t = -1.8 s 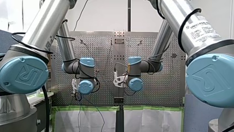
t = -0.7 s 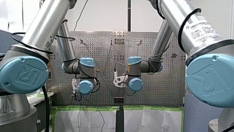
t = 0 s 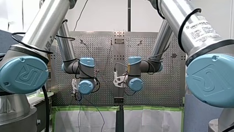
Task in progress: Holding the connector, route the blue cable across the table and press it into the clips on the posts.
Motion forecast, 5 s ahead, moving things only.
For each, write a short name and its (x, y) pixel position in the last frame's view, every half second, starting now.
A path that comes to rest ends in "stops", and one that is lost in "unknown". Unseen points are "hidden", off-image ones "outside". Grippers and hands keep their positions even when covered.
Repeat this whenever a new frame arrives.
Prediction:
robot's left gripper: (95, 80) (95, 80) (95, 80) (95, 80) (95, 80) (95, 80) (95, 80) (95, 80) (93, 81) (90, 84) (92, 83)
robot's right gripper: (125, 79) (125, 79) (125, 79) (125, 79) (125, 79) (125, 79) (125, 79) (125, 79) (121, 83) (121, 99) (116, 92)

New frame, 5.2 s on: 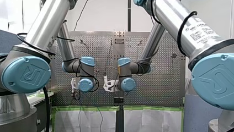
blue cable with connector: (93, 103) (93, 95) (90, 91) (85, 88) (82, 86) (81, 84) (80, 83) (80, 83) (80, 83) (78, 82) (75, 81)
robot's left gripper: (94, 80) (96, 68) (92, 61) (88, 51) (82, 45) (79, 41) (80, 43) (83, 48) (85, 50) (79, 45) (75, 39)
robot's right gripper: (114, 86) (112, 73) (109, 60) (107, 58) (104, 54) (102, 47) (100, 40) (100, 41) (100, 41) (100, 39) (98, 39)

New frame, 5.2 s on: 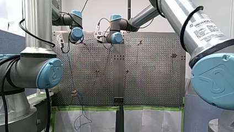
robot's left gripper: (74, 39) (76, 41) (75, 41) (75, 42) (72, 44) (70, 46) (73, 47) (73, 49) (74, 47) (74, 47) (75, 43)

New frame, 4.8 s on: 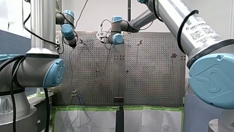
blue cable with connector: (73, 81) (76, 79) (76, 78) (76, 78) (76, 78) (76, 78) (76, 78) (76, 78) (75, 78) (75, 78) (76, 76)
robot's left gripper: (74, 44) (76, 40) (80, 34) (85, 35) (87, 39) (87, 40) (87, 43) (85, 43) (85, 44) (85, 49) (87, 56)
robot's right gripper: (102, 40) (102, 40) (103, 40) (103, 40) (103, 40) (103, 40) (103, 40) (103, 40) (103, 43) (104, 49) (106, 56)

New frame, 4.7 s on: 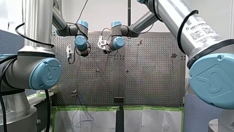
blue cable with connector: (76, 77) (77, 75) (78, 74) (79, 74) (79, 74) stops
robot's left gripper: (86, 53) (88, 60) (89, 67) (90, 72) (92, 72) (91, 71) (90, 71) (88, 70) stops
robot's right gripper: (105, 51) (108, 59) (111, 66) (111, 70) (112, 68) (112, 68) (113, 69) (115, 68) (116, 68) stops

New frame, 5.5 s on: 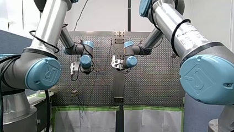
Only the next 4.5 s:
robot's left gripper: (88, 70) (90, 66) (97, 68) (107, 70) (108, 76) (108, 76) (108, 73) (107, 72) (107, 73) (105, 73)

